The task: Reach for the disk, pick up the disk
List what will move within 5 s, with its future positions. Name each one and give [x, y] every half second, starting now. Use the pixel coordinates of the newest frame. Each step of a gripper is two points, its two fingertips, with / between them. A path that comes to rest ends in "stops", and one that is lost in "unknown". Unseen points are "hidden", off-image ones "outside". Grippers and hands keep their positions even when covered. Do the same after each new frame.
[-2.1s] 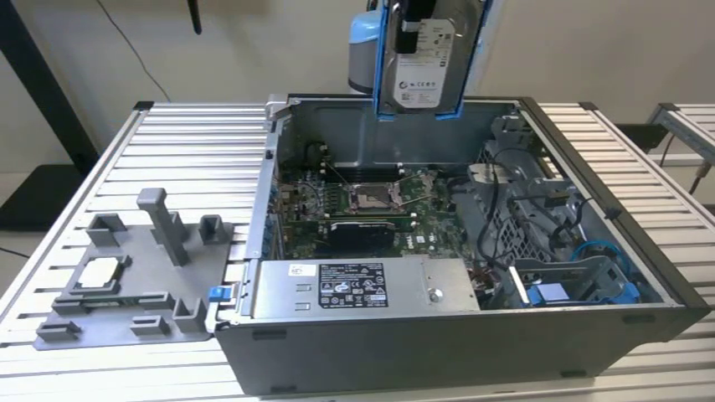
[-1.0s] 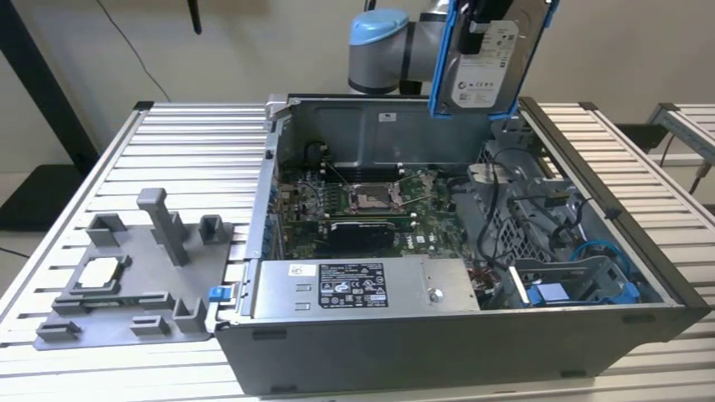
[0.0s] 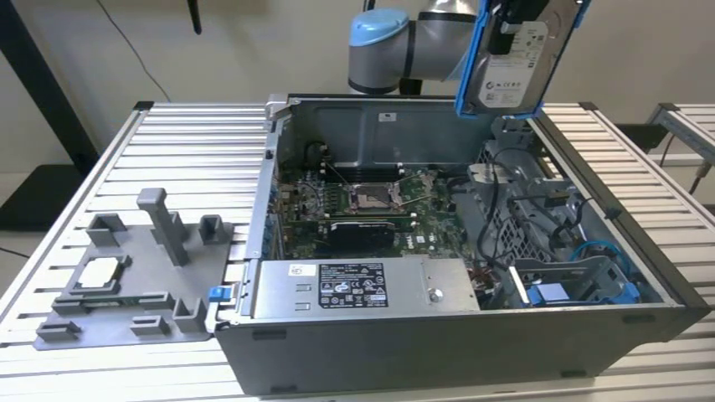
hard disk in blue caddy: [521, 47] [530, 47] [536, 47] [539, 48] [541, 49] [544, 50] [552, 57] [559, 63] [566, 70] [575, 78] [584, 87]
gripper: [498, 48]/[498, 48] [507, 48]/[507, 48] [514, 48]/[514, 48] [515, 48]/[515, 48] [516, 49]/[516, 49] [519, 52]/[519, 52] [524, 57]/[524, 57] [530, 63]/[530, 63] [536, 69]/[536, 69] [543, 77]/[543, 77] [551, 86]/[551, 86]

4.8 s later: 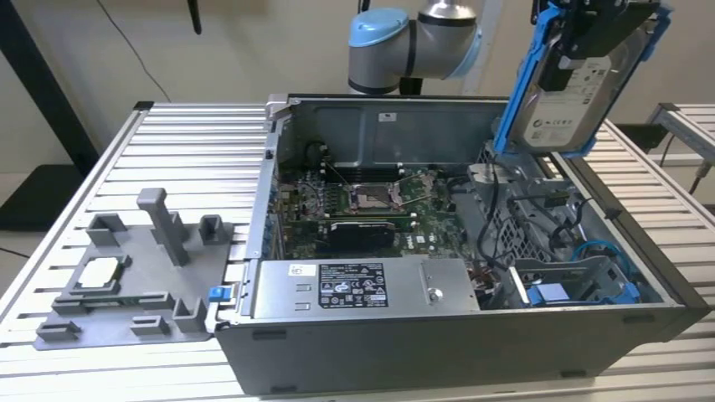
hard disk in blue caddy: [580, 83] [591, 93] [603, 104] [614, 114] [630, 131] [639, 149] [645, 167] [641, 179] [637, 189] [634, 198] [633, 205]
gripper: [548, 82]/[548, 82] [557, 92]/[557, 92] [567, 102]/[567, 102] [578, 115]/[578, 115] [592, 129]/[592, 129] [604, 148]/[604, 148] [606, 166]/[606, 166] [603, 178]/[603, 178] [599, 186]/[599, 186] [598, 196]/[598, 196] [597, 206]/[597, 206]

